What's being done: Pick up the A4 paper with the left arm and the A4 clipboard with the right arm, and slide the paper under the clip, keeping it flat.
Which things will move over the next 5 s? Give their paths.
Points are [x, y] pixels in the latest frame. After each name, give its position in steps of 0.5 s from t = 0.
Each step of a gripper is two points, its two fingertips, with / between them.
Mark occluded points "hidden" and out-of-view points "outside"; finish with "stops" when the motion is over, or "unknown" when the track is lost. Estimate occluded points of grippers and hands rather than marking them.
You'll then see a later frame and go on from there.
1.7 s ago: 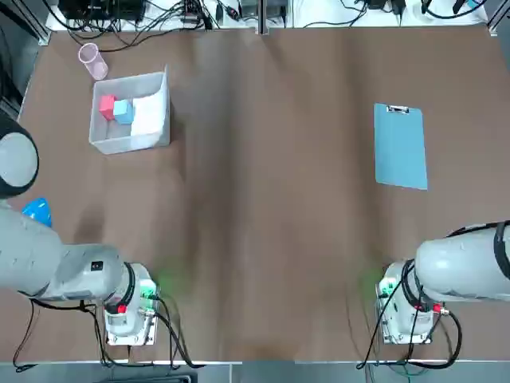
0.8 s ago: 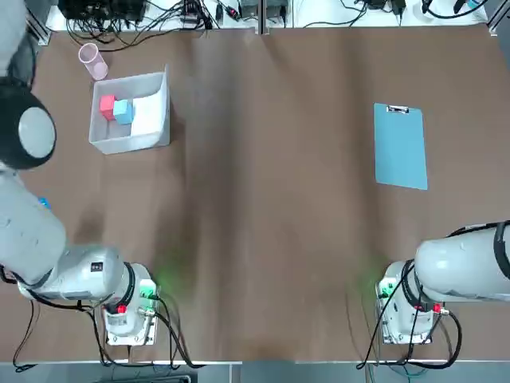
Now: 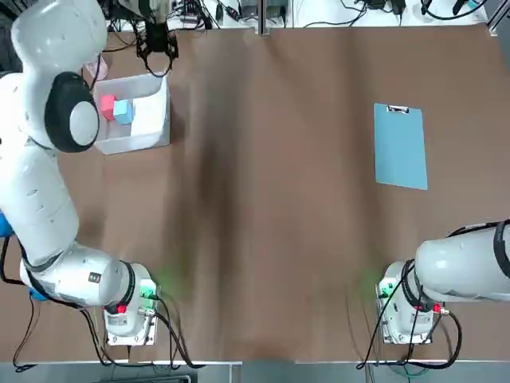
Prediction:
white A4 paper: [151, 109] [151, 109] [151, 109] [151, 109] [149, 105] [138, 87] [141, 80] [160, 73] [175, 66] [183, 63] [189, 61]
left gripper: [147, 68]/[171, 68] [151, 88]/[174, 89] [156, 96]/[171, 97] [162, 97]/[165, 97] [155, 85]/[158, 85] [132, 49]/[135, 49] [133, 41]/[135, 41] [148, 37]/[151, 36] [164, 37]/[167, 36] [174, 37]/[176, 35] [179, 37]/[182, 36]
right gripper: outside [451, 24]/[423, 12] [443, 35]/[418, 20] [430, 54]/[410, 34] [415, 74]/[402, 53] [410, 93]/[401, 73] [402, 110]/[394, 91] [399, 115]/[394, 95] [397, 119]/[393, 102] [397, 115]/[393, 105] [396, 111]/[394, 107]

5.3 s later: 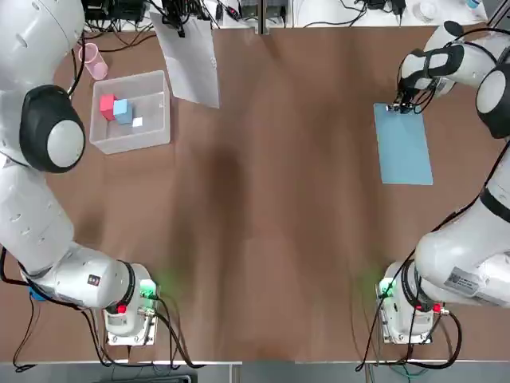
white A4 paper: [191, 59] [191, 59] [189, 58] [185, 54] [180, 52] [178, 49] [177, 46] [178, 47] [179, 47] [181, 48] [184, 49]
blue clipboard: [402, 144] [402, 134] [392, 114] [356, 110] [312, 125] [274, 141] [260, 144] [257, 145] [254, 146] [252, 144] [250, 140]
left gripper: [181, 37]/[183, 35] [181, 37]/[183, 35] [179, 36]/[182, 34] [176, 32]/[178, 31] [171, 30]/[174, 29] [168, 27]/[171, 26] [167, 26]/[169, 24] [168, 26]/[171, 24] [170, 26]/[172, 24] [172, 26]/[174, 24] [175, 27]/[177, 25]
right gripper: [396, 110]/[394, 107] [392, 110]/[390, 106] [379, 89]/[377, 85] [342, 83]/[340, 79] [296, 95]/[294, 91] [262, 108]/[261, 104] [251, 110]/[251, 106] [248, 110]/[247, 106] [245, 109]/[244, 105] [243, 109]/[242, 103] [246, 98]/[244, 87]

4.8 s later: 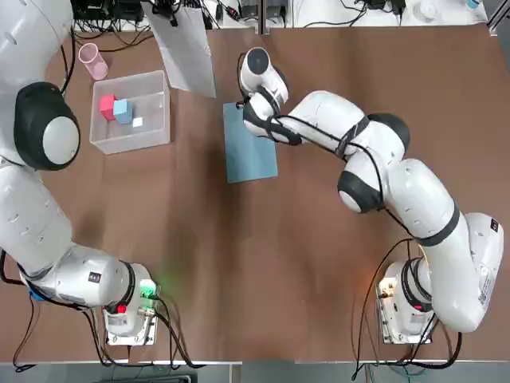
white A4 paper: [182, 49] [187, 49] [202, 53] [231, 54] [240, 74] [242, 73] [245, 82] [248, 103] [250, 118] [251, 128] [251, 126]
left gripper: [174, 26]/[176, 25] [177, 27]/[179, 26] [194, 31]/[196, 30] [225, 35]/[227, 34] [232, 53]/[234, 52] [236, 59]/[239, 58] [241, 81]/[243, 79] [244, 116]/[246, 113] [247, 136]/[248, 133] [251, 149]/[252, 147] [250, 147]/[251, 145]
right gripper: [242, 109]/[241, 101] [252, 81]/[248, 66] [318, 47]/[311, 35] [379, 23]/[367, 8] outside outside outside outside outside outside outside

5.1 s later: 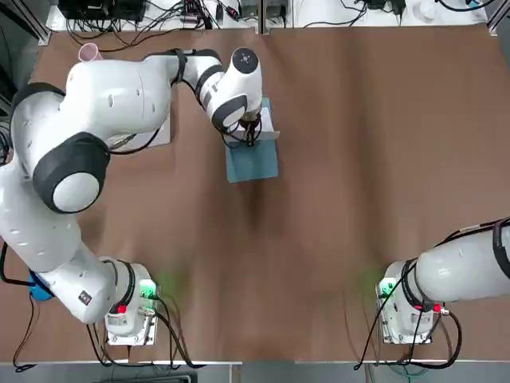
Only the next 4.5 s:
white A4 paper: [251, 125] [250, 124] [250, 122] [249, 123] [251, 139] [252, 147] stops
left gripper: [249, 146]/[251, 144] [249, 142]/[250, 140] [247, 139]/[249, 137] [248, 136]/[249, 128] [244, 128]/[245, 114] [221, 101]/[221, 87] [175, 64]/[173, 53] outside outside outside

